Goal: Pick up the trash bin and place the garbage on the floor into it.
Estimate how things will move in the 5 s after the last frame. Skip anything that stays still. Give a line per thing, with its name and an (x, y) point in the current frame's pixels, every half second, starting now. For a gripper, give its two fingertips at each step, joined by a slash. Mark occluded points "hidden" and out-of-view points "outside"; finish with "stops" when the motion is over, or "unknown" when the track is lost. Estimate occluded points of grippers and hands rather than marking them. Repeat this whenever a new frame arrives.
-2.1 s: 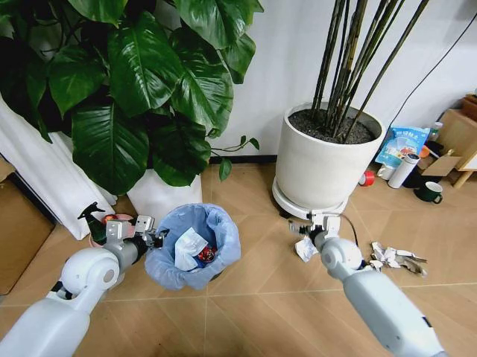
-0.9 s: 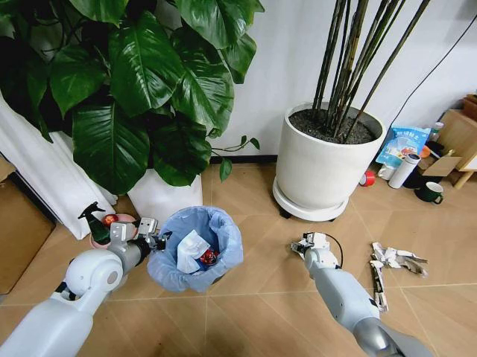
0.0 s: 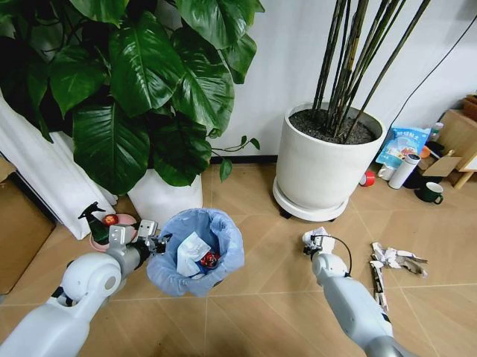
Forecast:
trash bin with blue liner: (195, 252) (193, 254) (195, 256) (199, 254) (199, 252) (199, 251) (198, 253) (196, 256) (197, 259) (199, 262) (200, 264)
crumpled white paper: (315, 238) (306, 205) (277, 166) (208, 202) (203, 233) (197, 262) (196, 265) (195, 268) (196, 270) (197, 272) (198, 274)
long narrow wrapper: (379, 286) (379, 286) hidden (379, 286) (379, 286) (379, 286) hidden hidden hidden hidden (313, 286)
torn white and brown cardboard: (399, 260) (399, 260) (399, 260) (399, 260) (399, 260) (399, 260) (399, 260) (399, 260) (380, 259) (356, 258) (339, 258)
robot's left gripper: (170, 236)/(170, 236) (168, 237)/(168, 237) (171, 239)/(171, 239) (175, 237)/(175, 237) (175, 236)/(175, 236) (174, 235)/(174, 235) (171, 238)/(171, 238) (171, 240)/(171, 240) (173, 240)/(173, 240) (175, 243)/(175, 243) (176, 245)/(176, 245)
robot's right gripper: (310, 244)/(310, 244) (300, 216)/(300, 216) (269, 181)/(269, 181) (206, 220)/(205, 220) (204, 233)/(196, 238) (218, 215)/(198, 226) (287, 193)/(261, 202) (334, 214)/(305, 217) (343, 217)/(314, 220) (346, 219)/(316, 222) (347, 222)/(318, 225)

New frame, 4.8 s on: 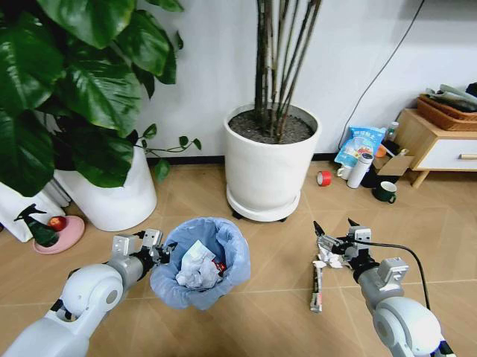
trash bin with blue liner: (200, 263) (201, 264) (201, 265) (200, 264) (200, 263) (200, 263) (202, 262) (203, 261) (210, 254) (226, 243) (219, 246)
crumpled white paper: (198, 274) (199, 274) (199, 275) (198, 274) (198, 274) (199, 274) (200, 273) (200, 272) (207, 265) (222, 253) (216, 256)
long narrow wrapper: (317, 286) (307, 286) (297, 286) (297, 286) (297, 286) (301, 287) (303, 256) (304, 225) (261, 174) (227, 197) (218, 211)
torn white and brown cardboard: (342, 258) (334, 259) (325, 260) stops
robot's left gripper: (175, 245)/(176, 245) (176, 246)/(176, 246) (176, 246)/(176, 246) (176, 245)/(176, 245) (176, 245)/(176, 245) (176, 245)/(176, 245) (176, 245)/(176, 245) (179, 242)/(179, 242) (186, 236)/(186, 236) (203, 224)/(203, 224) (201, 224)/(201, 224)
robot's right gripper: (346, 220)/(316, 223) (353, 245)/(327, 244) (331, 275)/(309, 275) (315, 279)/(294, 280) (306, 280)/(289, 280) (300, 280)/(295, 280) (303, 270)/(303, 270) (297, 214)/(296, 214) (260, 166)/(260, 166) (222, 186)/(222, 186) (223, 194)/(213, 201)

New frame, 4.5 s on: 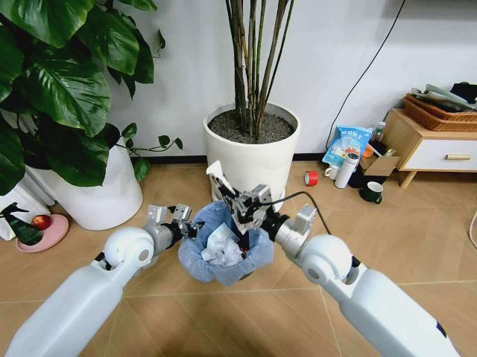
trash bin with blue liner: (226, 243) (219, 246) (211, 248) (204, 251) (205, 253) (207, 255) (207, 256) (205, 260) (205, 261) (209, 261) (214, 259)
crumpled white paper: (222, 253) (216, 256) (210, 259) (203, 263) (205, 264) (206, 266) (206, 268) (204, 271) (204, 273) (207, 273) (213, 271)
long narrow wrapper: (227, 197) (218, 211) (209, 225) (200, 239) (201, 241) (202, 243) (202, 244) (200, 247) (200, 248) (203, 247) (208, 245)
torn white and brown cardboard: (323, 259) (323, 259) (323, 259) (323, 259) (323, 259) (323, 258) (322, 256) (322, 256) (337, 224) (322, 174) (251, 188)
robot's left gripper: (203, 224)/(203, 224) (201, 224)/(201, 224) (187, 229)/(187, 229) (182, 233)/(182, 233) (183, 234)/(183, 234) (184, 236)/(184, 236) (185, 237)/(185, 237) (183, 239)/(183, 239) (183, 241)/(183, 241) (185, 240)/(185, 240) (191, 238)/(191, 238)
robot's right gripper: (222, 186)/(222, 186) (223, 194)/(213, 201) (270, 181)/(246, 191) (327, 206)/(304, 210) (340, 242)/(319, 243) (328, 260)/(308, 259) (323, 261)/(313, 260) (319, 262)/(319, 262) (334, 235)/(333, 235) (325, 177)/(325, 177) (252, 192)/(252, 193)

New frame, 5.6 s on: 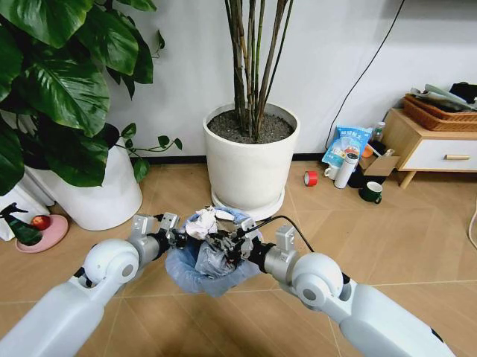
trash bin with blue liner: (214, 251) (214, 249) (212, 250) (211, 252) (209, 253) (211, 254) (212, 257) (215, 259) stops
crumpled white paper: (213, 263) (213, 261) (212, 262) (210, 264) (209, 265) (210, 266) (212, 269) (214, 272) stops
torn white and brown cardboard: (211, 225) (211, 231) (210, 234) (210, 236) (209, 238) (211, 239) (213, 242) (215, 244) stops
white round cup lid: hidden hidden hidden hidden hidden (349, 355) (341, 332) (341, 333) (341, 334) (341, 332) (341, 328)
robot's right gripper: (212, 233)/(211, 234) (221, 229)/(207, 238) (230, 215)/(207, 228) (256, 192)/(233, 202) (303, 199)/(279, 206) (323, 207)/(297, 213) (342, 237)/(315, 240) (375, 290)/(349, 294) (377, 317)/(352, 321) (370, 323)/(346, 326) (362, 321)/(343, 323)

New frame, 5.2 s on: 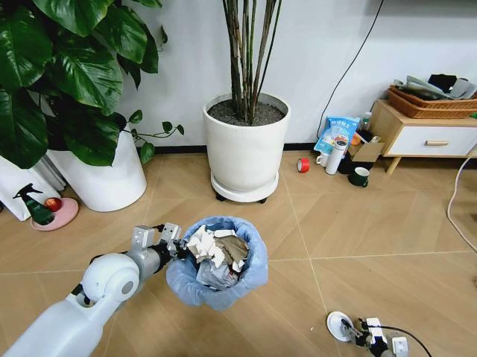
trash bin with blue liner: (217, 263) (217, 263) (217, 263) (217, 261) (216, 258) (220, 253) (223, 248) (222, 248) (218, 247) (212, 246) (208, 247)
crumpled white paper: (217, 275) (217, 276) (217, 277) (216, 275) (216, 272) (219, 266) (222, 261) (222, 261) (218, 260) (212, 258) (208, 259)
torn white and brown cardboard: (218, 247) (218, 248) (218, 248) (218, 246) (218, 243) (222, 239) (223, 240) (222, 242) (218, 242) (212, 242) (208, 243)
white round cup lid: (341, 326) (343, 325) (345, 315) (328, 266) (307, 207) (265, 181) (228, 207) (219, 217) (215, 218) (208, 218) (205, 221)
robot's left gripper: (193, 241)/(193, 241) (193, 241)/(193, 241) (194, 241)/(194, 241) (194, 242)/(194, 242) (194, 240)/(194, 240) (198, 229)/(198, 229) (201, 227)/(201, 227) (199, 227)/(199, 227) (197, 227)/(198, 227) (186, 226)/(186, 226) (185, 227)/(185, 227)
robot's right gripper: (359, 322)/(344, 323) (352, 325)/(349, 325) (351, 321)/(351, 321) (351, 274)/(351, 274) (323, 192)/(323, 192) (268, 176)/(268, 176) (229, 202)/(229, 202) (233, 205)/(222, 214) (254, 193)/(231, 209) (314, 178)/(287, 187) (337, 202)/(306, 208)

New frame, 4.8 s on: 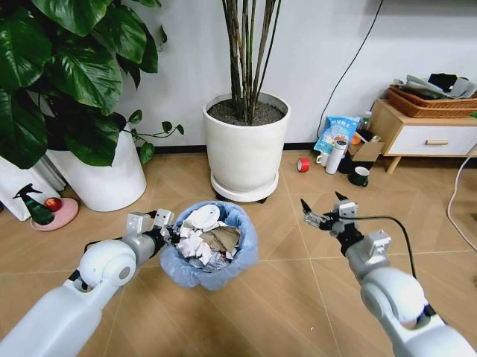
trash bin with blue liner: (209, 245) (210, 248) (211, 250) (211, 252) (212, 255) (212, 257) (210, 258) (211, 257) (211, 259) (211, 261) (212, 263)
crumpled white paper: (209, 257) (210, 261) (211, 262) (212, 265) (212, 268) (213, 270) (211, 271) (211, 271) (211, 273) (211, 275) (212, 276)
torn white and brown cardboard: (208, 242) (209, 242) (210, 243) (211, 245) (212, 248) (212, 250) (209, 252) (209, 252) (209, 253) (210, 255) (211, 256)
white round cup lid: (204, 217) (208, 229) (210, 232) (211, 235) (212, 239) (212, 241) hidden hidden hidden hidden hidden
robot's left gripper: (185, 226)/(185, 226) (186, 229)/(186, 229) (187, 230)/(187, 230) (187, 232)/(187, 232) (188, 234)/(188, 234) (188, 236)/(188, 236) (185, 238)/(185, 238) stops
robot's right gripper: (333, 193)/(303, 200) (337, 206)/(305, 212) (343, 207)/(311, 212) (344, 211)/(311, 217) (342, 215)/(309, 221) (341, 218)/(308, 224) (340, 220)/(307, 227) (339, 221)/(307, 229) stops

